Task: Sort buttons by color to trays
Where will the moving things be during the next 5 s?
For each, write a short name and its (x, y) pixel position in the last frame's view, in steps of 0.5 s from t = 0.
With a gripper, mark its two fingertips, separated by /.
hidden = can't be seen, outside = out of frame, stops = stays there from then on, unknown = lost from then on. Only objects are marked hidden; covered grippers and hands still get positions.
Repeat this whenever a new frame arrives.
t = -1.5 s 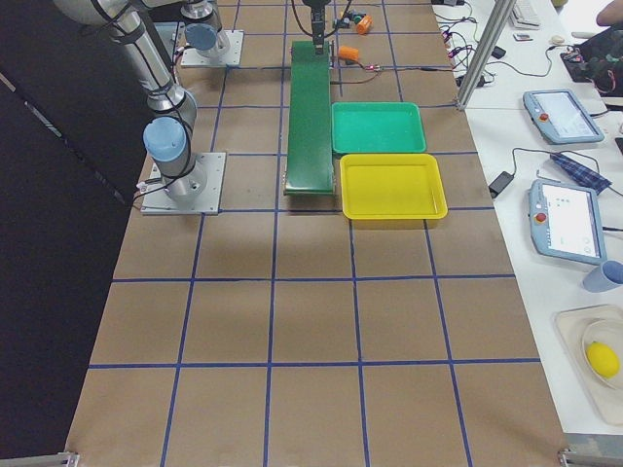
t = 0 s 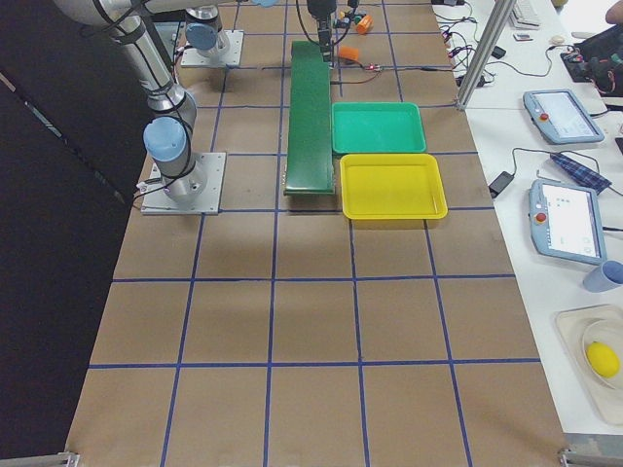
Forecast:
plain orange cylinder: (349, 53) (349, 53) (349, 53) (349, 53) (349, 53) (350, 53) (351, 49) (353, 40) (346, 40) (335, 44) (328, 48)
robot's left gripper: outside/(348, 7) (362, 26)/(358, 35) (358, 42)/(352, 51) (355, 48)/(351, 57) (354, 51)/(351, 60) (354, 55)/(351, 62) (352, 58)/(350, 64) (354, 48)/(352, 53) (349, 44)/(341, 47) (335, 51)/(324, 52) (327, 55)/(316, 55)

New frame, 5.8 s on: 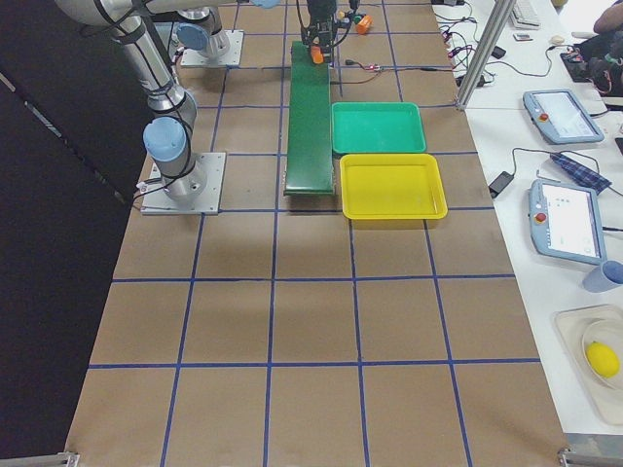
plain orange cylinder: (316, 54) (314, 56) (311, 59) (308, 62) (307, 65) (307, 68) (307, 72) (307, 74) (307, 78) (307, 81) (307, 84)
robot's left gripper: (325, 56)/(312, 57) (333, 49)/(313, 52) (341, 25)/(323, 30) (358, 13)/(343, 17) (374, 22)/(357, 25) (372, 30)/(355, 33) (371, 32)/(355, 34) (373, 32)/(357, 35) (366, 30)/(357, 32) (348, 38)/(337, 39) (329, 47)/(318, 48)

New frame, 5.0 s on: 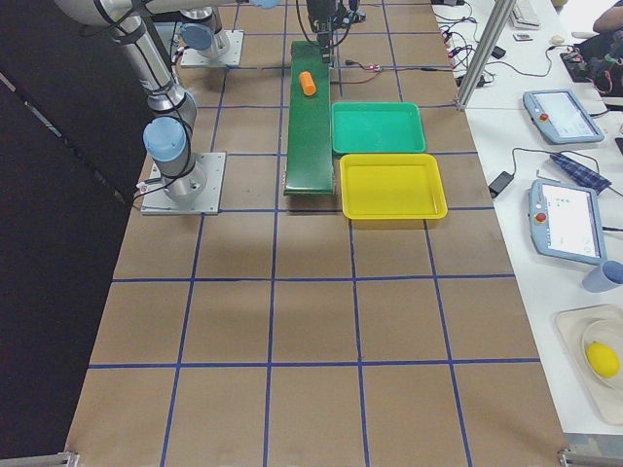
plain orange cylinder: (307, 84) (307, 87) (307, 91) (307, 94) (307, 97) (307, 101) (307, 105) (307, 109) (307, 113) (307, 116) (307, 120)
orange cylinder with white print: hidden (316, 53) (314, 54) (312, 56) (310, 59) (310, 63) (310, 67) (310, 70) (309, 74) (309, 76) (309, 79)
yellow push button: (342, 23) (342, 23) (342, 23) (342, 23) (342, 23) (342, 23) (342, 23) (342, 23) hidden hidden (314, 40)
robot's left gripper: (330, 46)/(319, 47) (330, 53)/(313, 56) (333, 43)/(314, 48) (334, 16)/(321, 22) (333, 8)/(325, 14) (329, 21)/(322, 26) (324, 23)/(317, 28) (323, 22)/(319, 25) (324, 13)/(321, 16) (323, 17)/(321, 20) (317, 34)/(316, 38)

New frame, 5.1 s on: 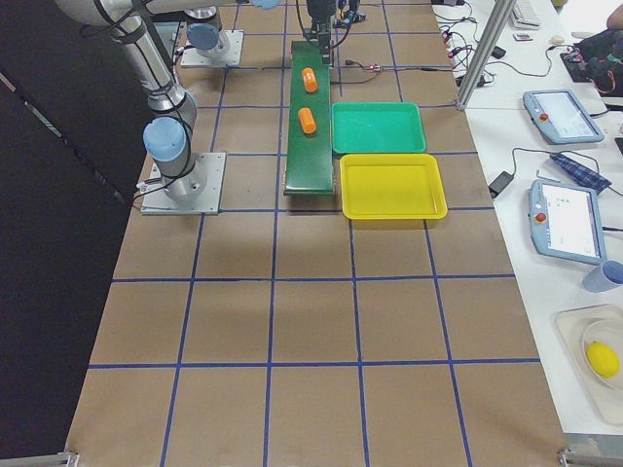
plain orange cylinder: (307, 121) (307, 124) (307, 127) (307, 130) (307, 134) (306, 137) (306, 140) (306, 144) (306, 148) (306, 152) (306, 156)
orange cylinder with white print: (309, 80) (309, 83) (309, 85) (309, 88) (309, 92) (309, 95) (309, 97) (309, 101) (309, 104) (309, 107) (309, 110)
yellow push button: (314, 40) (313, 45) (311, 48) (311, 51) (311, 54) (311, 56) (311, 59) (311, 61) (311, 64) (311, 67) (311, 70)
robot's left gripper: (315, 37)/(315, 41) (312, 47)/(312, 51) (323, 32)/(324, 41) (343, 14)/(345, 23) (355, 13)/(357, 21) (354, 16)/(355, 24) (348, 18)/(350, 26) (337, 19)/(340, 28) (337, 25)/(341, 33) (337, 29)/(339, 34) (334, 28)/(335, 31)

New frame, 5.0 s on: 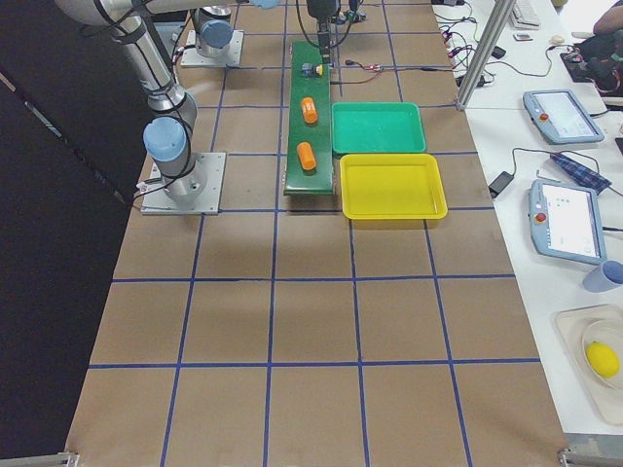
plain orange cylinder: (306, 156) (306, 160) (306, 164) (306, 167) (306, 171) (306, 175) (306, 179) (308, 190) (313, 209) (319, 229) (320, 231)
orange cylinder with white print: (309, 110) (309, 113) (309, 117) (309, 121) (309, 124) (309, 127) (309, 130) (309, 134) (309, 137) (309, 141) (309, 145)
yellow push button: (311, 70) (311, 73) (311, 76) (311, 79) (311, 81) (311, 84) (311, 87) (311, 90) (311, 93) (311, 96) (311, 100)
green push button: (338, 18) (325, 32) (312, 44) (311, 50) (311, 53) (311, 55) (311, 58) (311, 61) (311, 64) (311, 66) (311, 69)
yellow push button: (351, 16) (351, 16) (351, 16) (351, 16) (351, 16) (351, 16) (351, 16) (349, 14) (343, 12) (337, 9) (329, 21)
robot's left gripper: (335, 28)/(336, 32) (324, 27)/(324, 31) (309, 45)/(308, 49) (316, 35)/(316, 45) (343, 13)/(344, 23) (351, 11)/(351, 19) (347, 13)/(345, 22) (346, 19)/(345, 27) (344, 22)/(343, 27) (334, 19)/(334, 22) (323, 24)/(323, 28)

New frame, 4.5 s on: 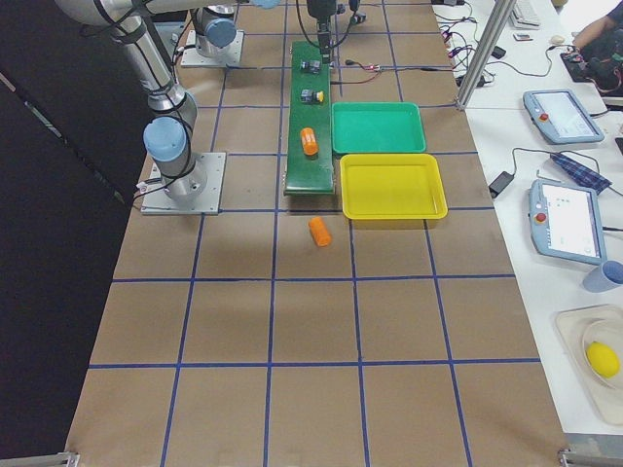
orange cylinder with white print: (309, 141) (309, 145) (309, 149) (309, 154) (309, 157) (309, 161) (309, 164) (309, 169) (309, 173) (309, 177) (310, 179)
yellow push button: (311, 96) (311, 100) (311, 103) (311, 107) (311, 110) (311, 113) (311, 117) (311, 120) (311, 124) (311, 127) (311, 129)
green push button: (311, 66) (311, 69) (311, 73) (311, 76) (311, 79) (311, 81) (311, 84) hidden hidden hidden hidden
yellow push button: (337, 9) (328, 22) (319, 35) (311, 48) (311, 51) (311, 54) (311, 55) hidden hidden hidden hidden
robot's left gripper: (333, 19)/(333, 22) (322, 25)/(322, 29) (310, 44)/(310, 49) (310, 50)/(309, 55) (324, 33)/(323, 44) (346, 16)/(348, 25) (358, 16)/(363, 25) (356, 18)/(361, 27) (357, 22)/(362, 30) (355, 27)/(358, 33) (349, 24)/(350, 28)
robot's right gripper: (327, 44)/(327, 63) (327, 44)/(326, 63) (327, 44)/(326, 63) (327, 44)/(326, 63) (327, 44)/(326, 63) (327, 44)/(326, 63) (327, 44)/(326, 64) (318, 50)/(317, 69) (317, 91)/(314, 109) (312, 115)/(309, 133) (312, 123)/(309, 141)

